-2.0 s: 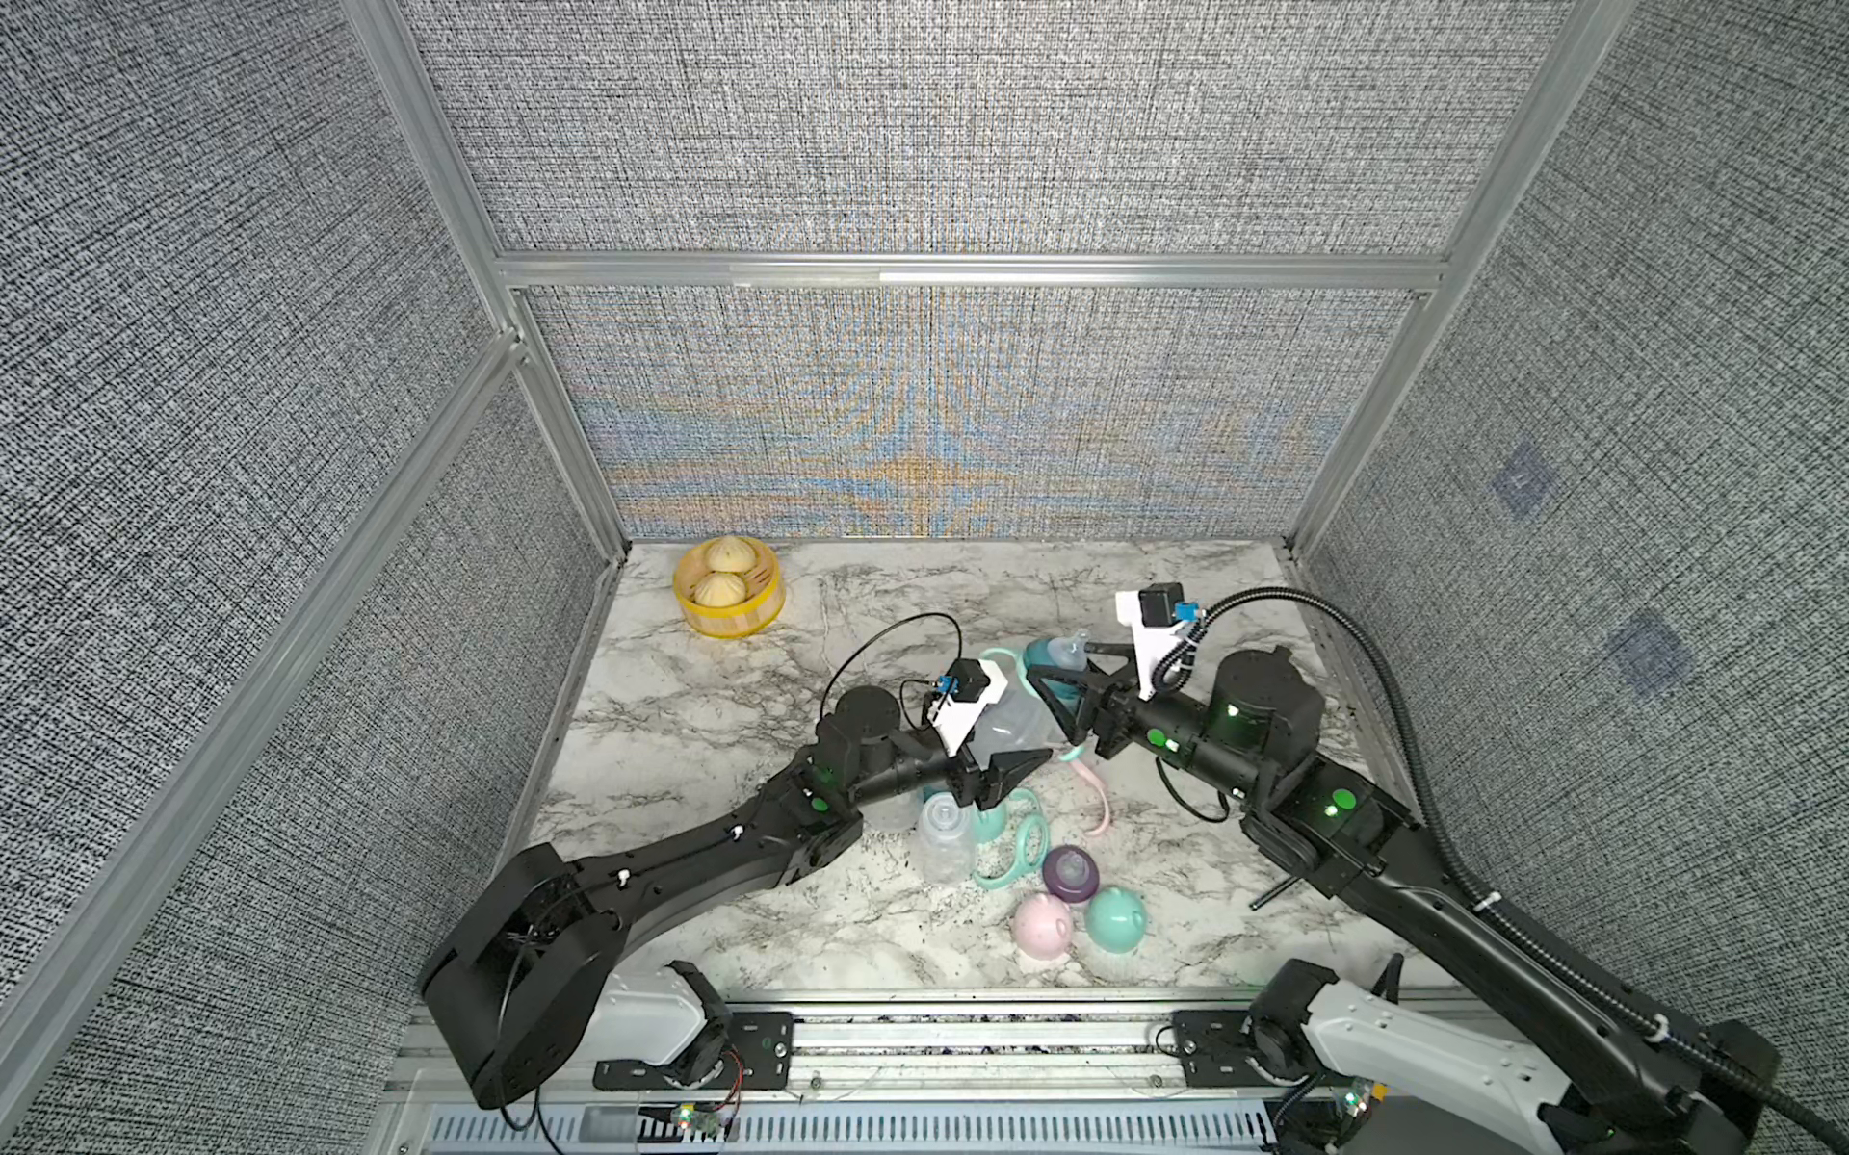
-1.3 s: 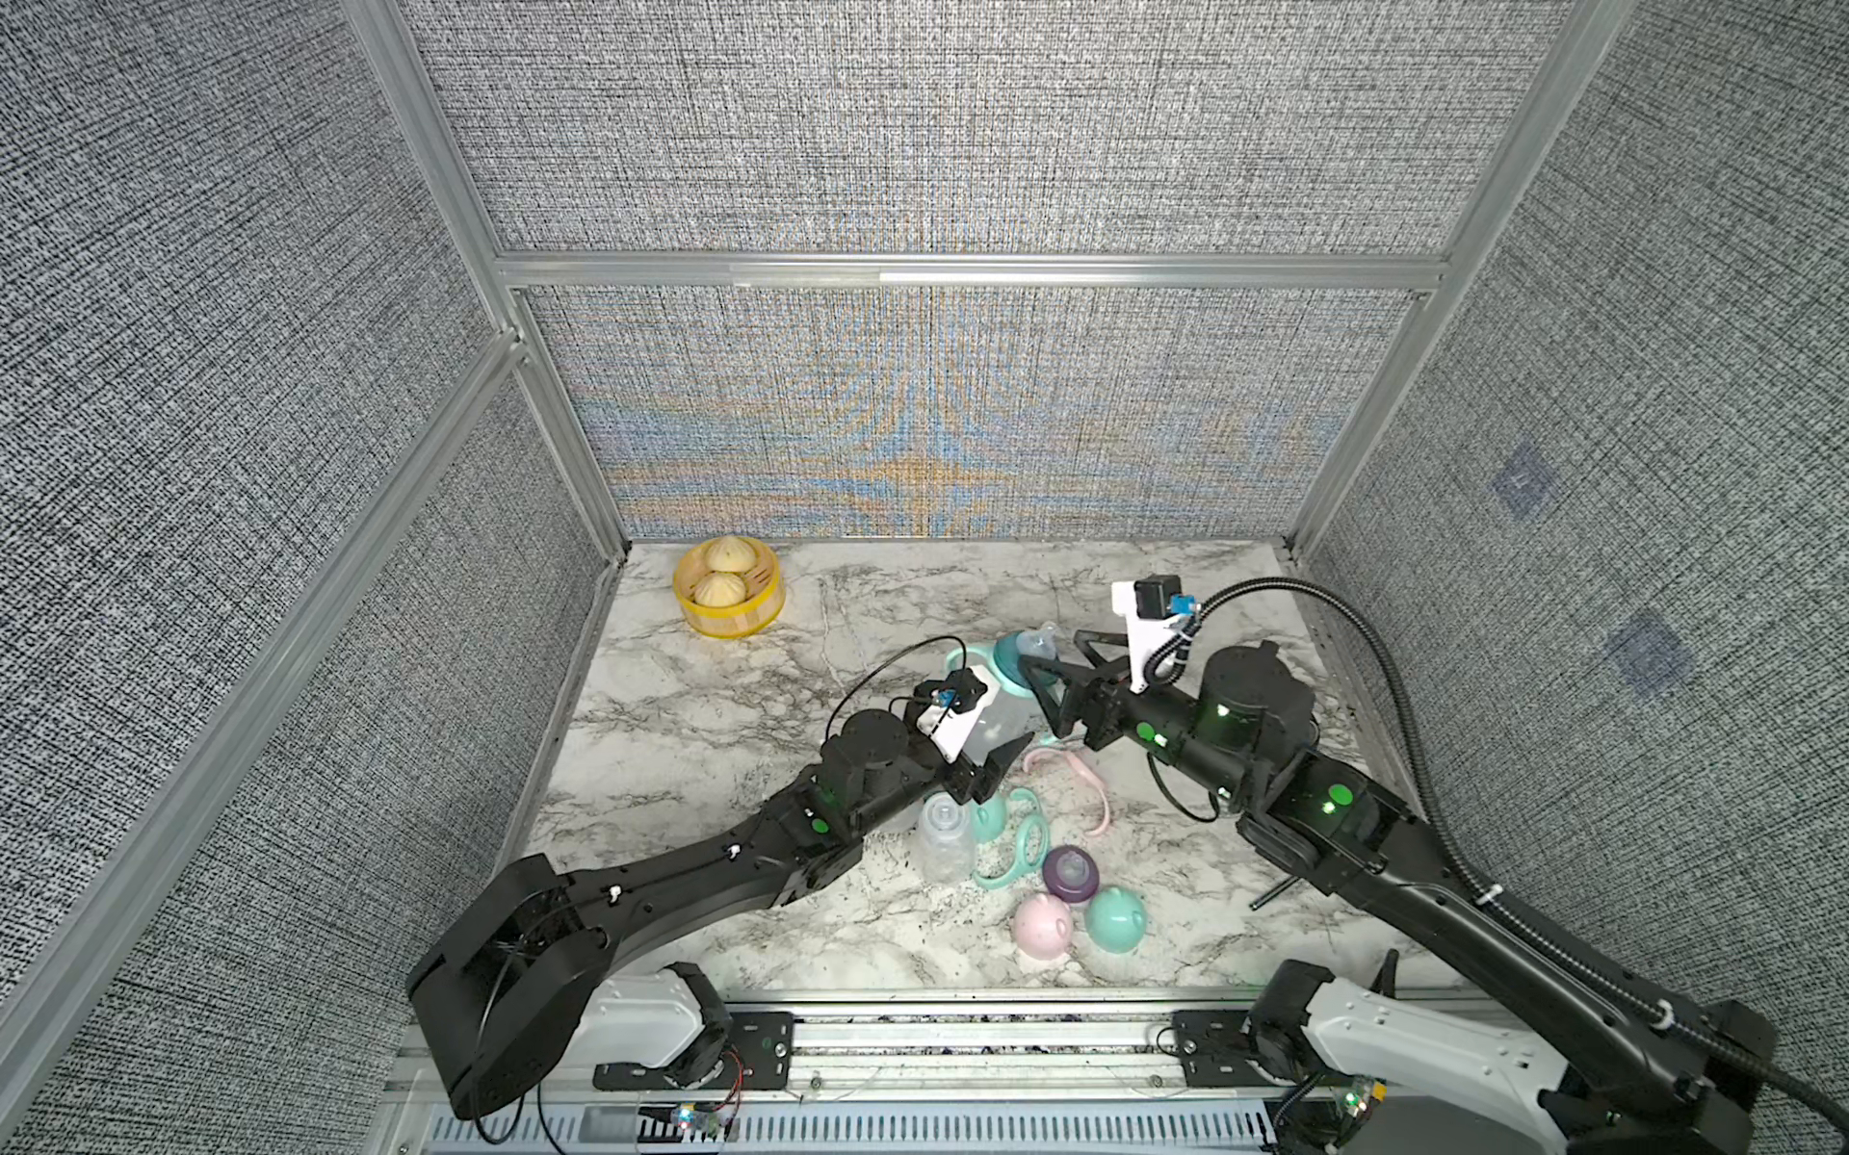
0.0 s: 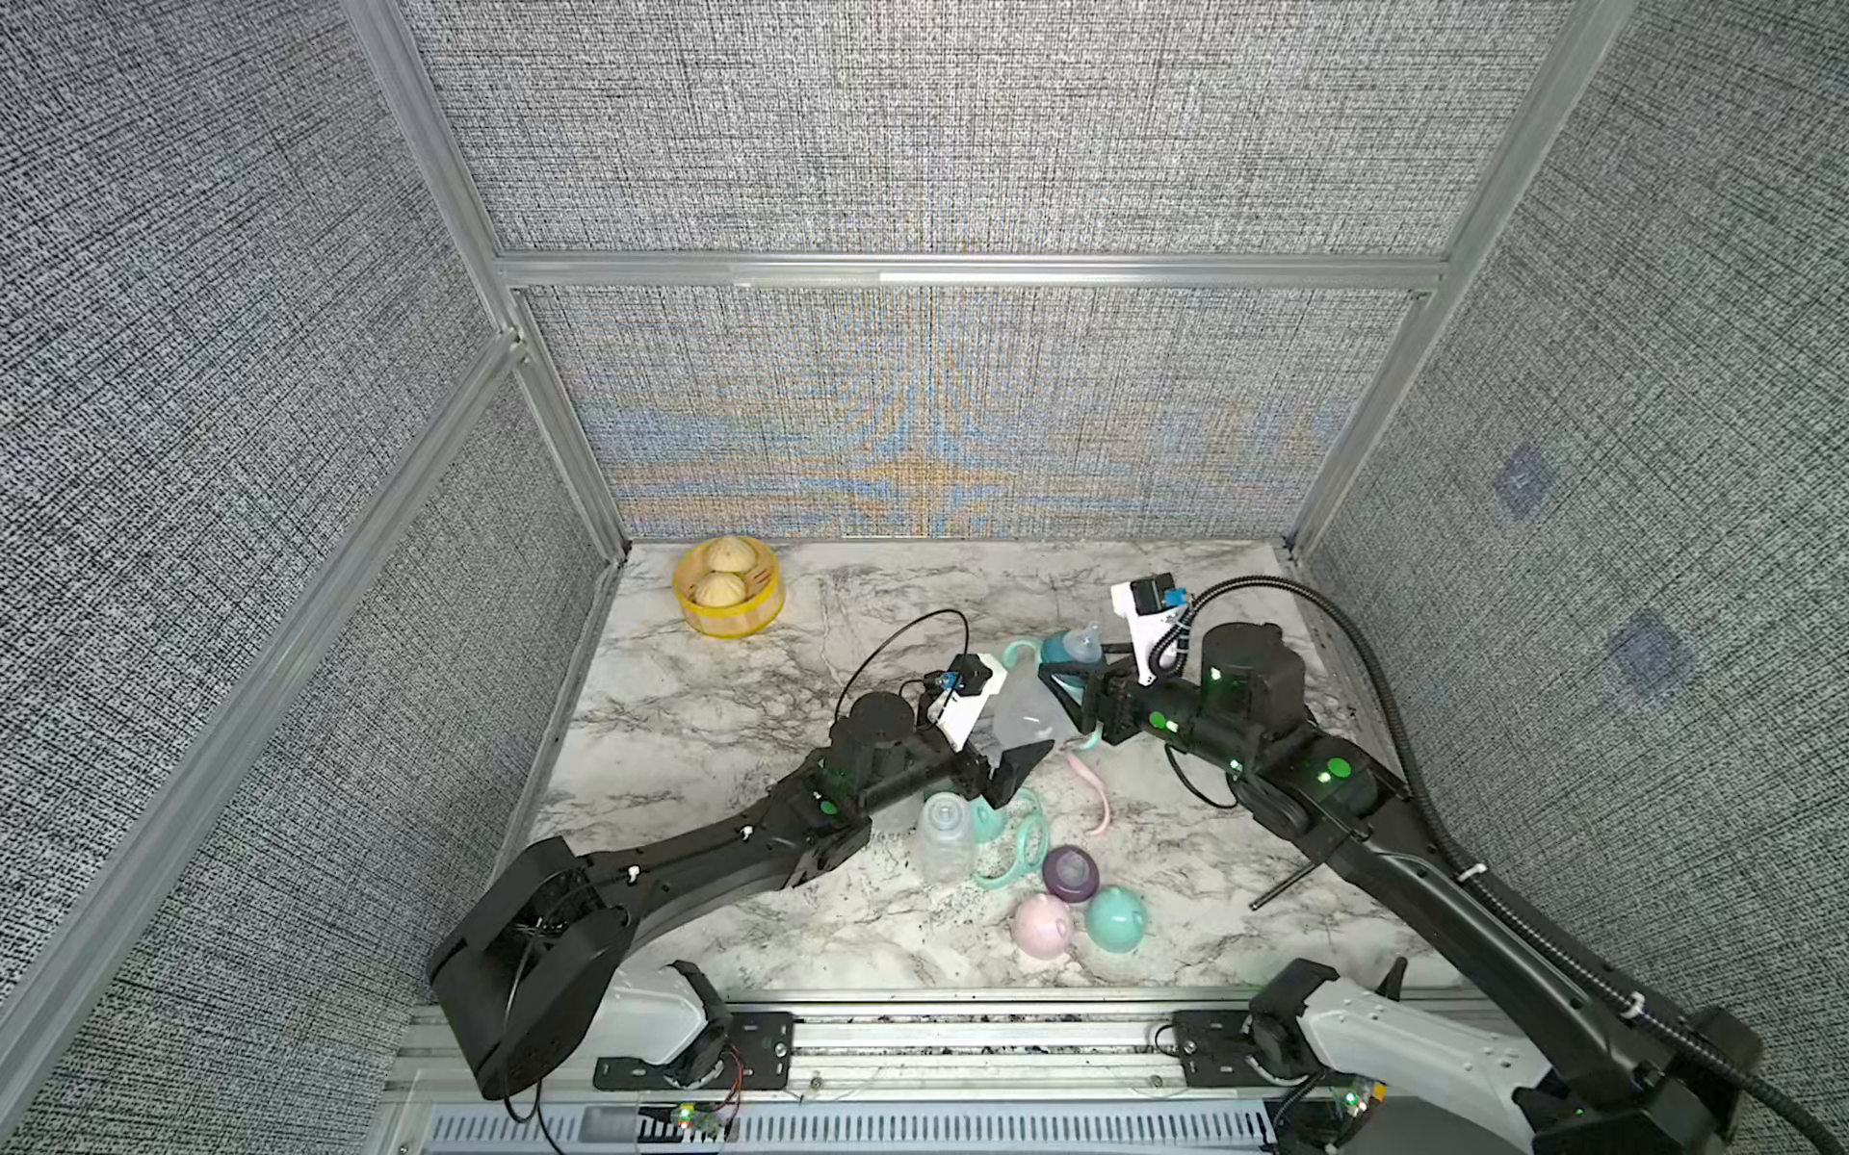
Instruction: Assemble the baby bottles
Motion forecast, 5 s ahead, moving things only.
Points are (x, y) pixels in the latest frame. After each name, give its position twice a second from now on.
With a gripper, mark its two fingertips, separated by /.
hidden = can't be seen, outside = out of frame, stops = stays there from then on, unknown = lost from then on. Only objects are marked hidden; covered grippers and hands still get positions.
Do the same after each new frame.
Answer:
robot's left gripper: (996, 684)/(1051, 744) (948, 675)/(1010, 721) stops
robot's right gripper: (1041, 669)/(1080, 652) (1056, 648)/(1103, 634) (1047, 642)/(1093, 632) (1042, 657)/(1087, 647) (1039, 652)/(1090, 641) (1054, 638)/(1113, 625) (1085, 742)/(1147, 730) (1104, 891)/(1168, 874) (1091, 931)/(1149, 916) stops

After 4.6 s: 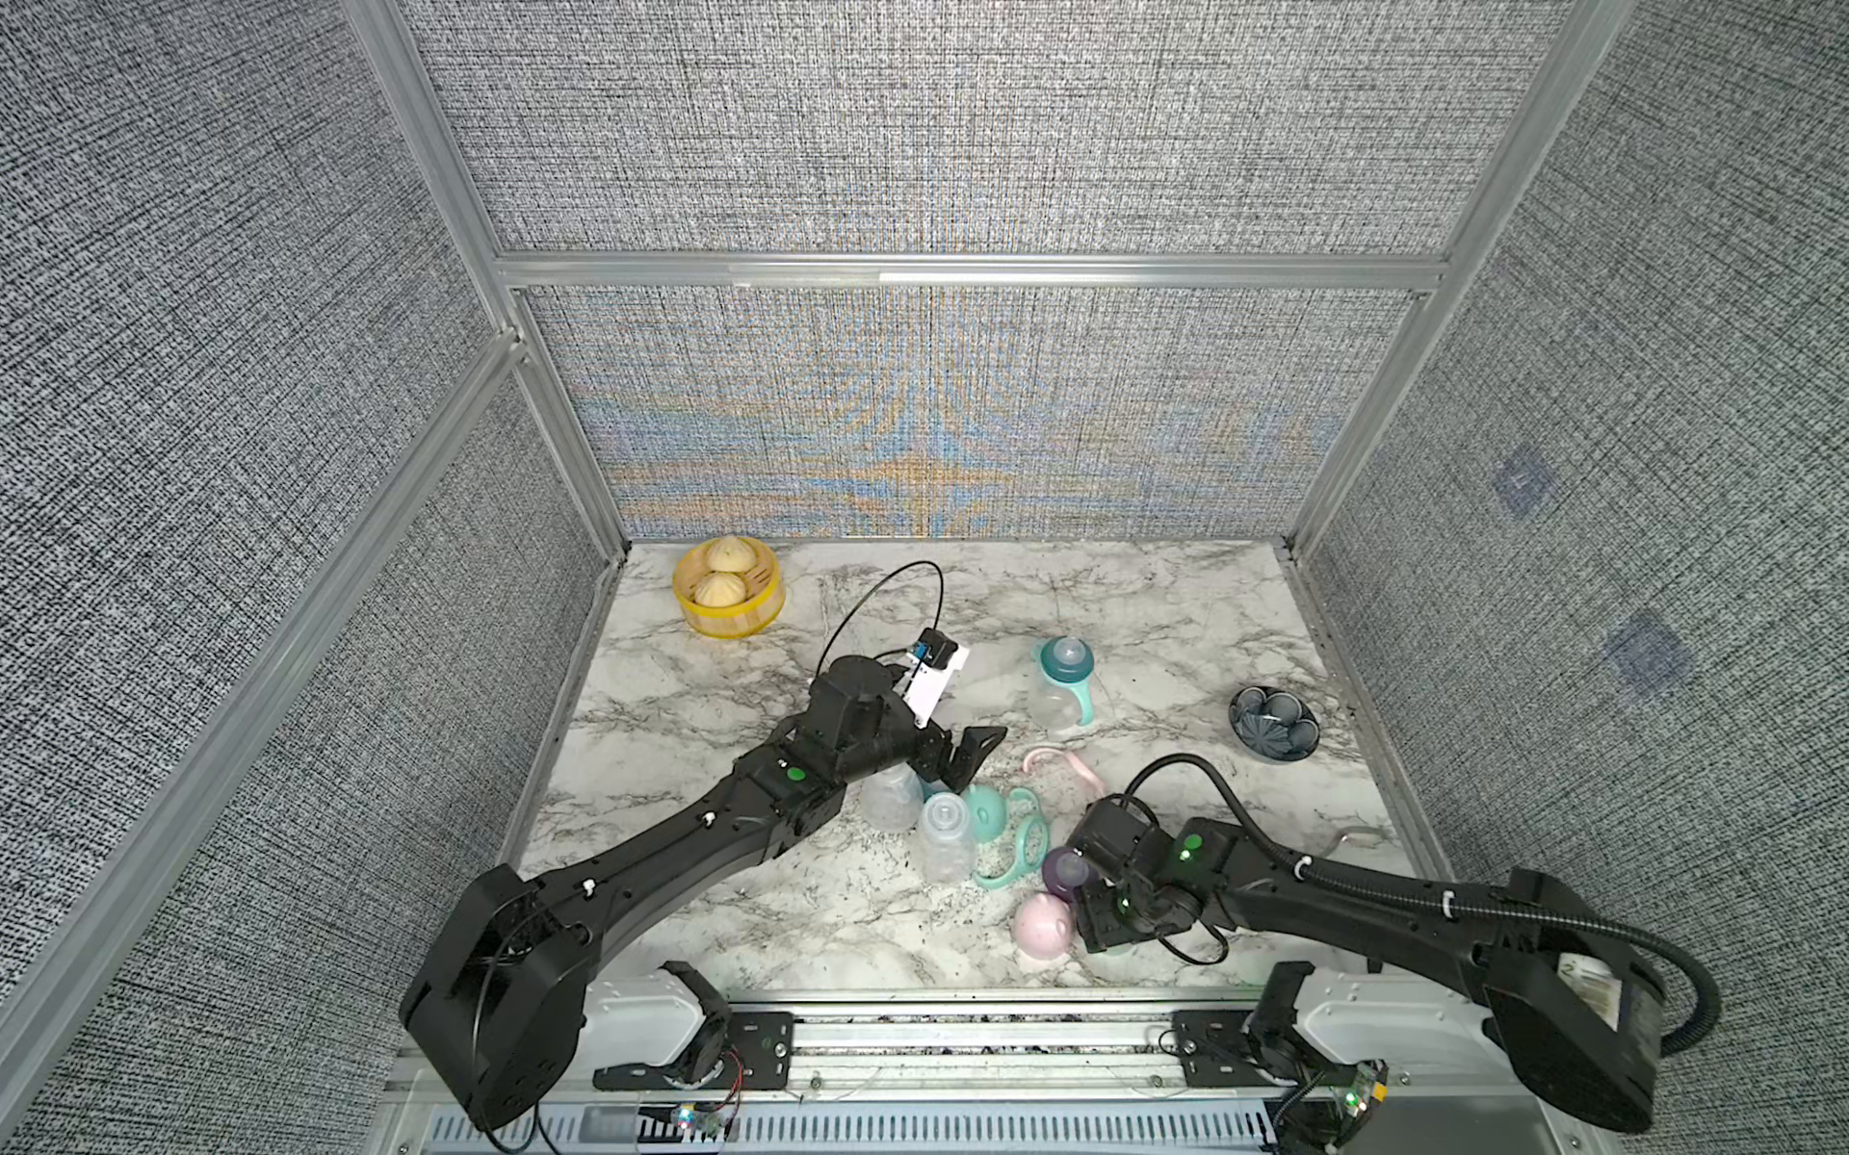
robot's right gripper: (1081, 930)/(1134, 917) (1083, 920)/(1135, 907) (1086, 840)/(1139, 830) (1084, 733)/(1135, 724) (1056, 647)/(1105, 637) (1056, 643)/(1102, 632) (1047, 650)/(1090, 638) stops

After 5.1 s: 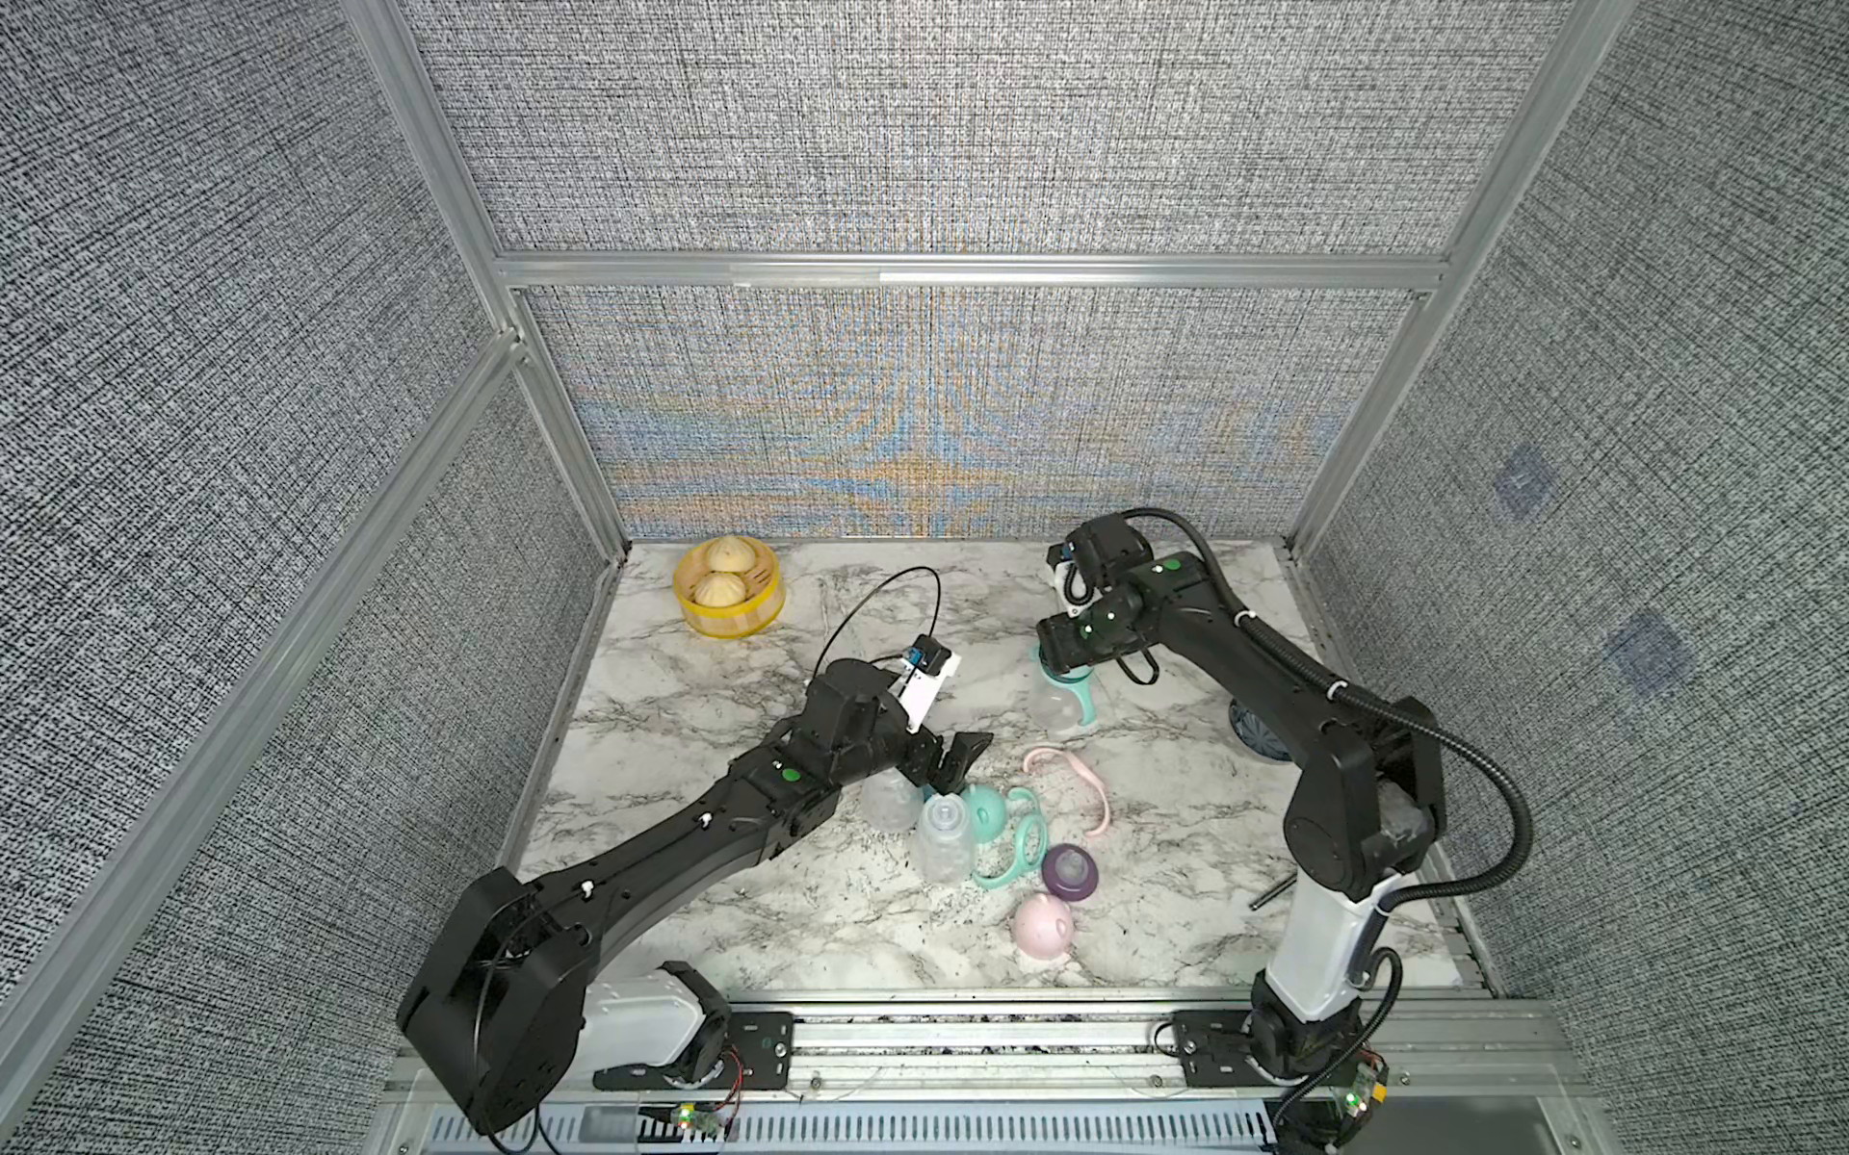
robot's left gripper: (932, 690)/(990, 738) (933, 690)/(990, 738) (933, 689)/(991, 737) (933, 689)/(991, 737) (933, 689)/(991, 737) (933, 688)/(991, 736) (931, 686)/(990, 734) (913, 667)/(977, 706) (869, 661)/(939, 685) (841, 664)/(913, 677) (838, 669)/(910, 681)
robot's right gripper: (1045, 660)/(1088, 646) (1042, 659)/(1085, 646) (1045, 662)/(1089, 648) (1045, 666)/(1090, 652) (1050, 674)/(1097, 660) (1045, 665)/(1092, 650) (1039, 657)/(1091, 638) (1034, 664)/(1091, 637) (1005, 781)/(1054, 737) (944, 845)/(986, 792) (911, 844)/(951, 795)

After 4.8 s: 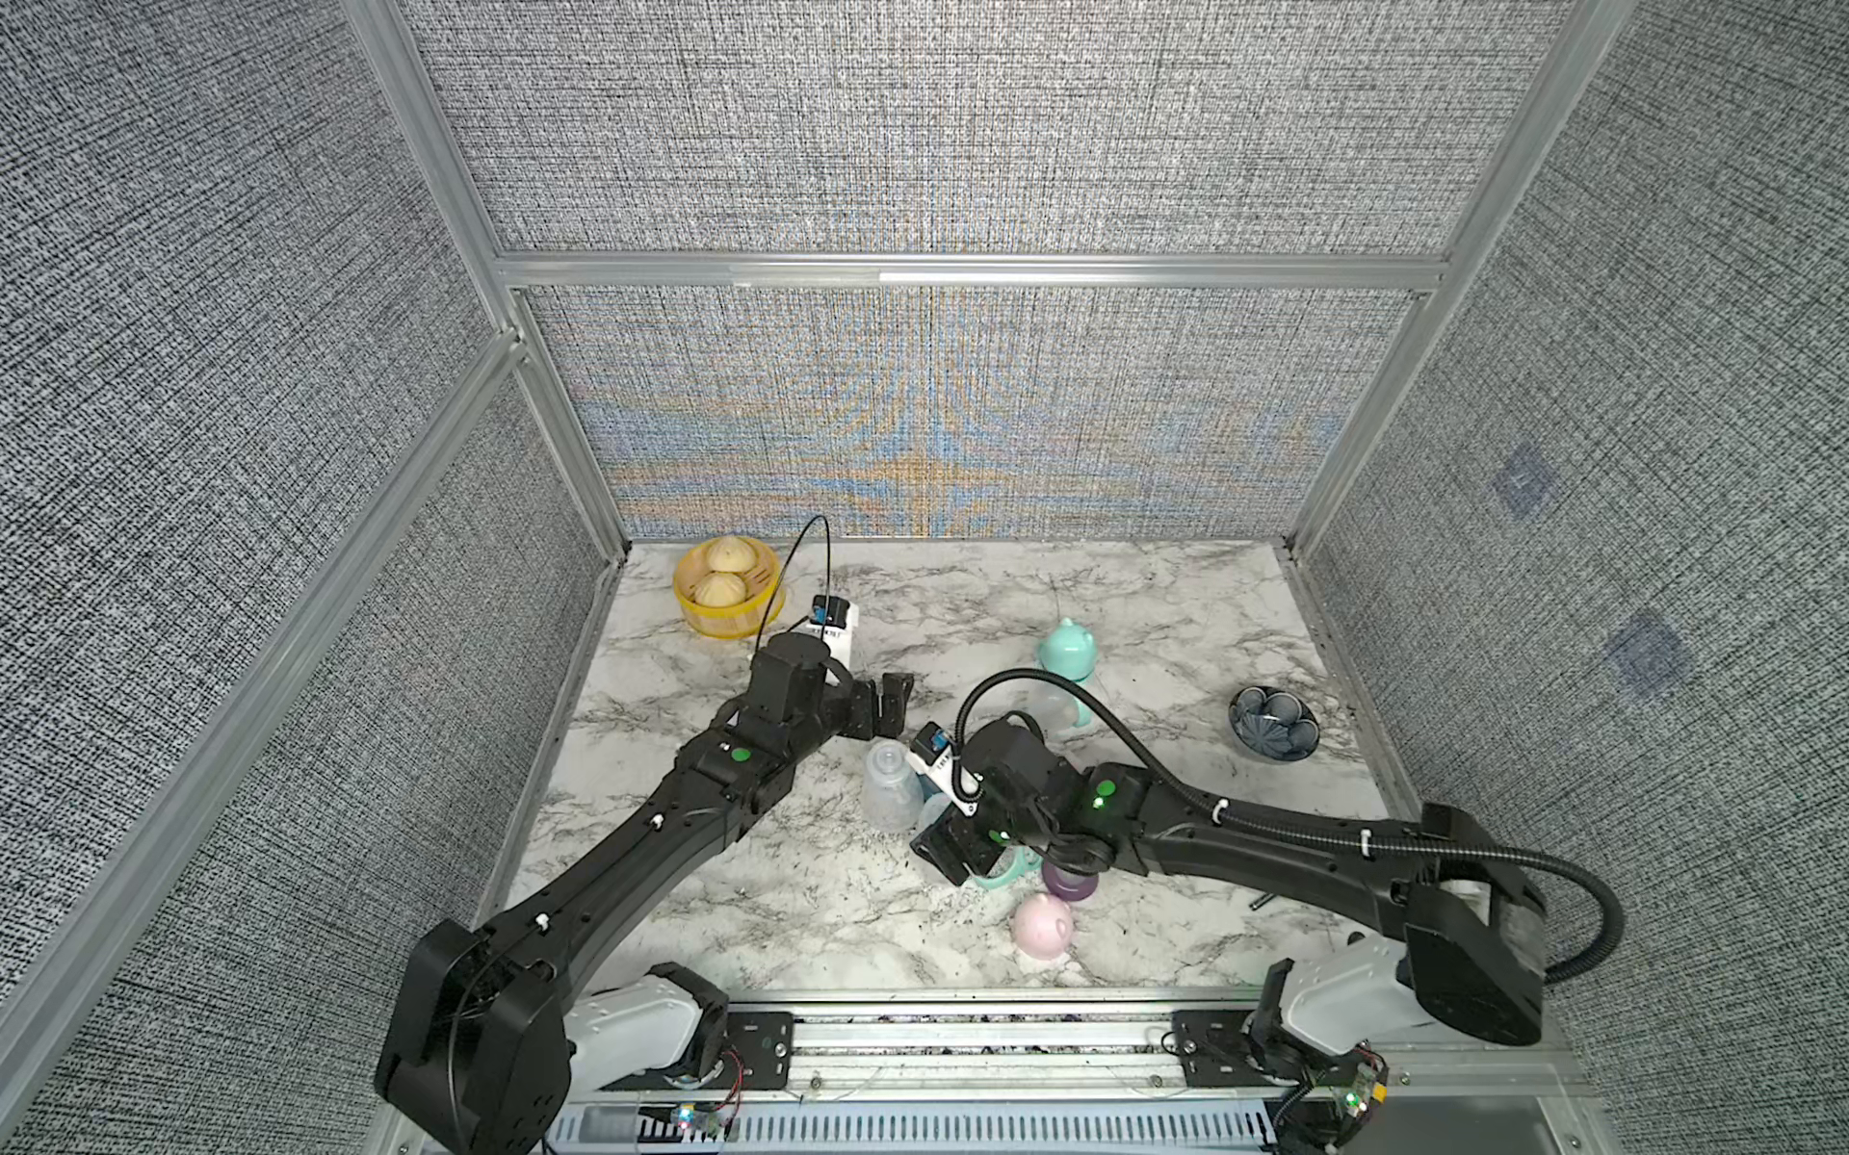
clear bottle body: (945, 837) (945, 836) (949, 819) (1008, 767) (1004, 745) (999, 725) (991, 719) (987, 705) (976, 688) stops
robot's left gripper: (838, 668)/(910, 680) (837, 670)/(909, 682) (849, 670)/(918, 688) (910, 678)/(962, 718) (964, 707)/(997, 774) (993, 707)/(1021, 777) (1003, 710)/(1023, 763) (992, 702)/(1019, 755) (961, 679)/(999, 727) stops
robot's right gripper: (914, 846)/(955, 794) (918, 849)/(953, 807) (919, 820)/(949, 788) (990, 759)/(1025, 734) (1016, 722)/(1051, 700) (985, 716)/(1016, 694) (978, 712)/(1008, 690) (1003, 722)/(1052, 690) (1034, 805)/(1084, 783) (993, 932)/(1035, 896) (1053, 858)/(1098, 850)

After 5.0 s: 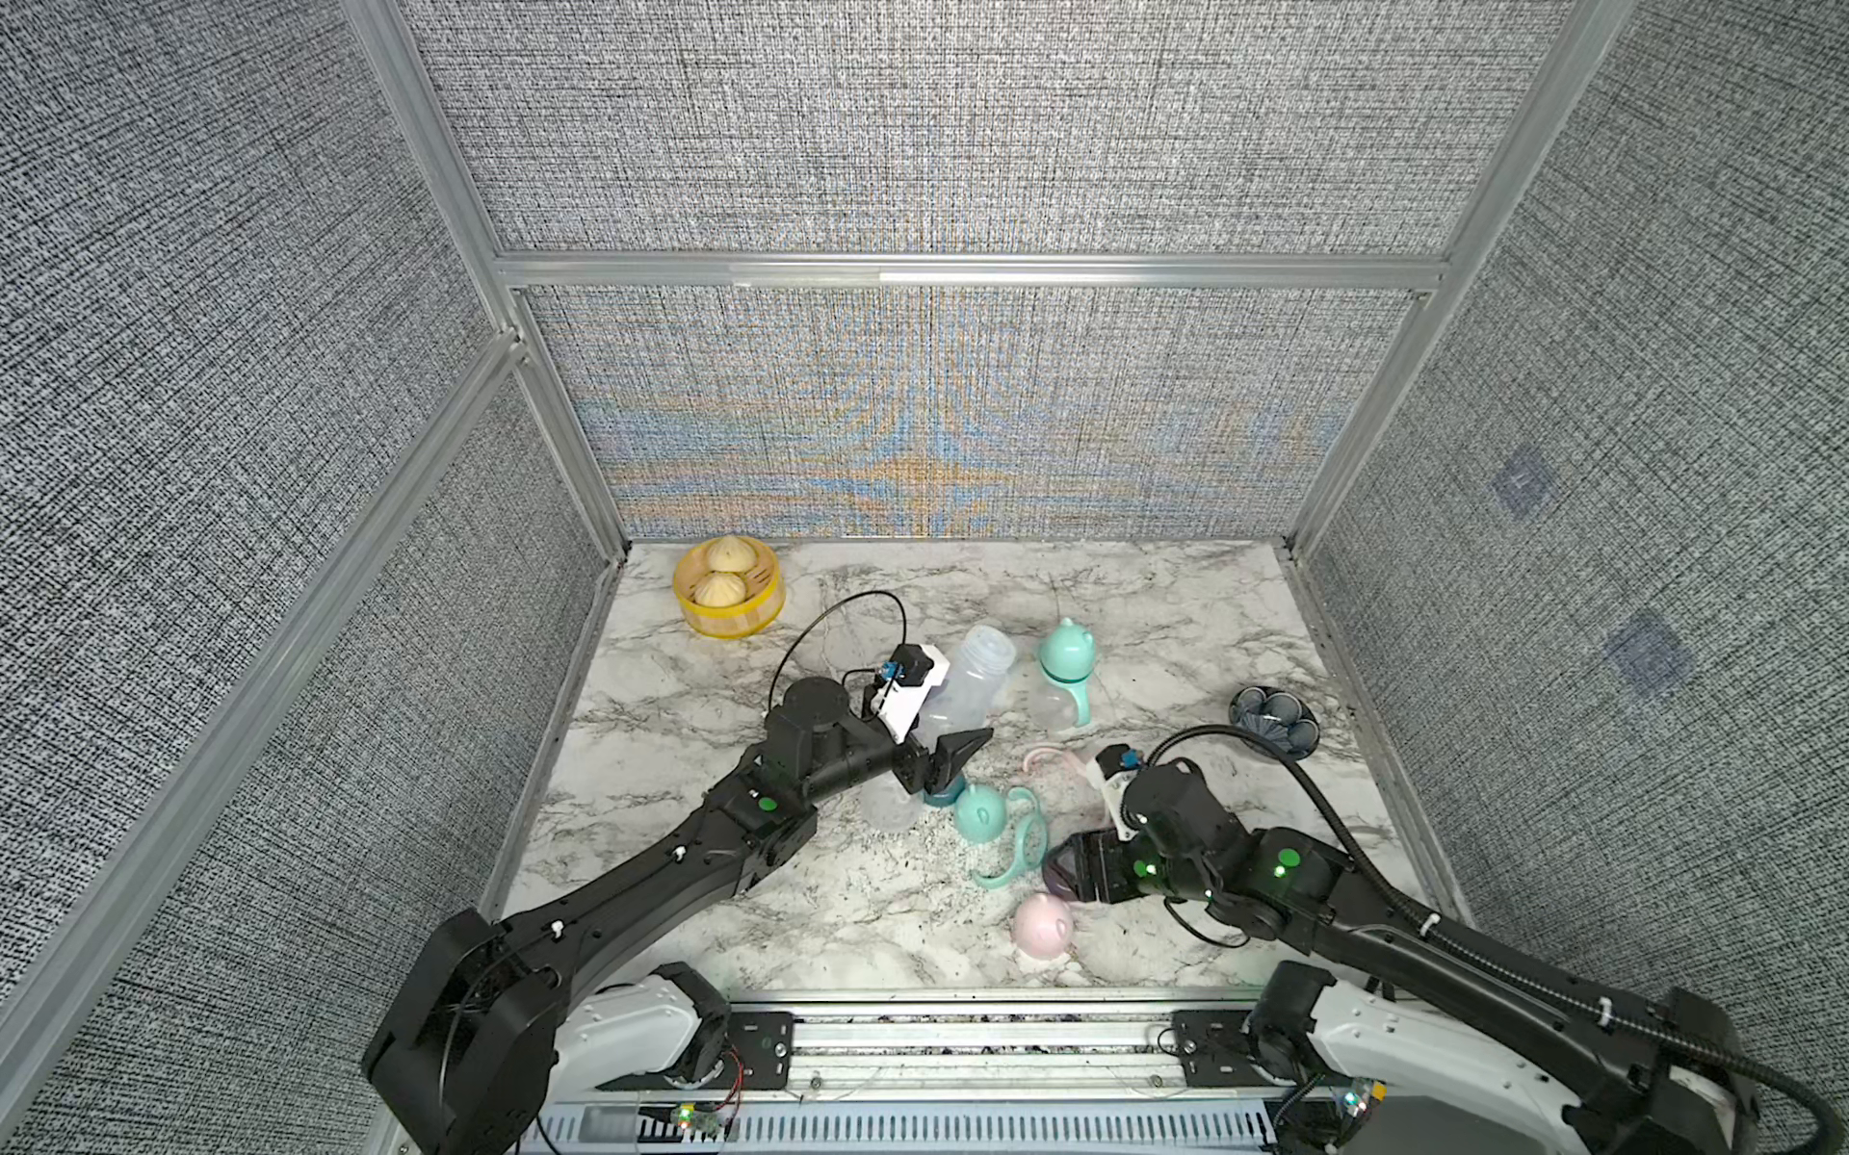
pink handle ring: (1066, 785) (1066, 785) (1063, 783) (1054, 778) (1048, 776) (1046, 773) (1045, 765) (1052, 757) (1043, 716) (1054, 661) (1023, 635)
robot's right gripper: (1048, 862)/(1094, 851) (1082, 826)/(1126, 830) (1063, 810)/(1095, 816) (1063, 801)/(1080, 804) (1063, 797)/(1077, 799) (1050, 802)/(1067, 805) (1045, 796)/(1054, 798) (1053, 794)/(1059, 795) (1060, 749)/(1066, 749) (1079, 699)/(1084, 698) (1068, 661)/(1073, 659)

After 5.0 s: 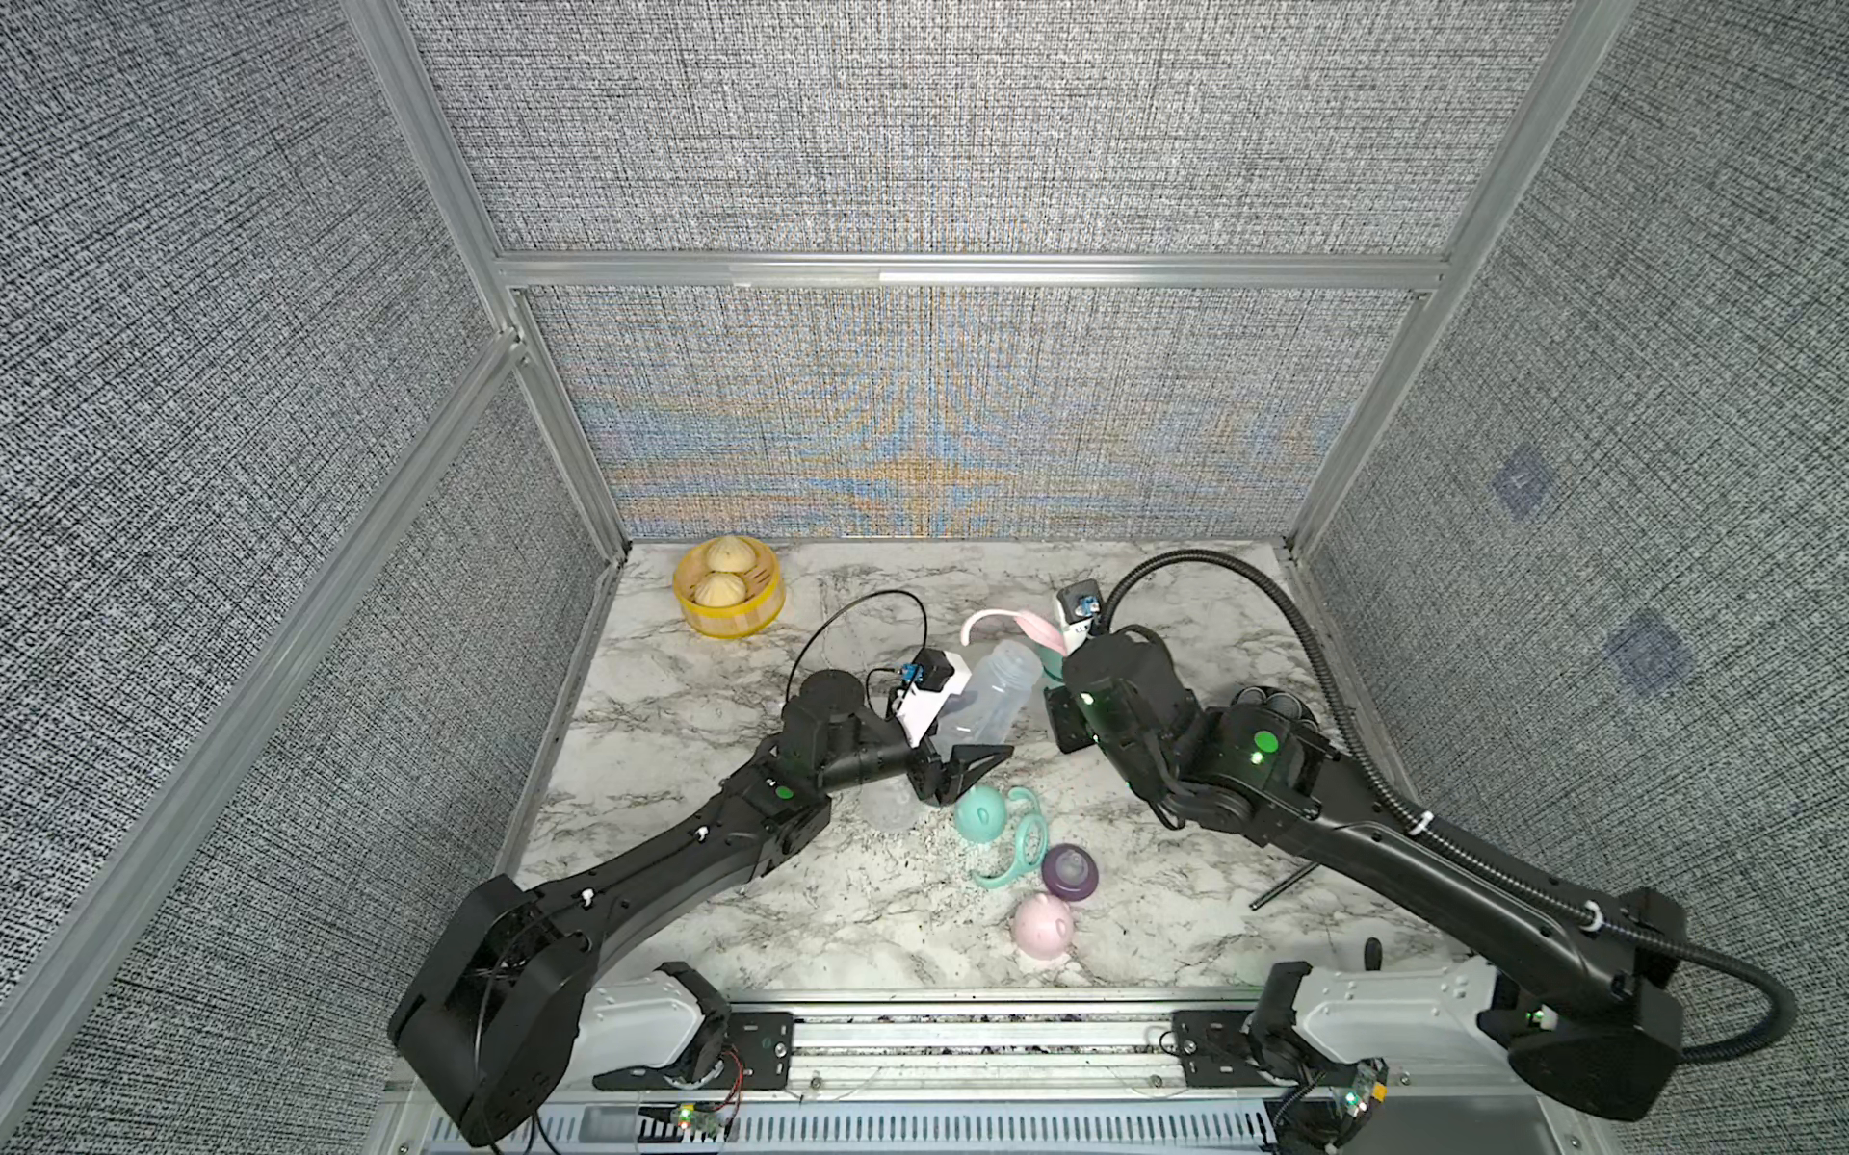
pink handle ring: (1023, 635) (1006, 646) (1003, 655) (1000, 662) (992, 668) stops
robot's right gripper: (1068, 661)/(1073, 659) (1053, 663)/(1058, 661) (1052, 678)/(1057, 676) (1052, 680)/(1057, 678) (1032, 685)/(1060, 671) (1052, 708)/(1117, 672) (1091, 826)/(1142, 801) (1063, 874)/(1116, 852) (1048, 873)/(1100, 855) (1064, 861)/(1118, 848) (1056, 880)/(1110, 863)

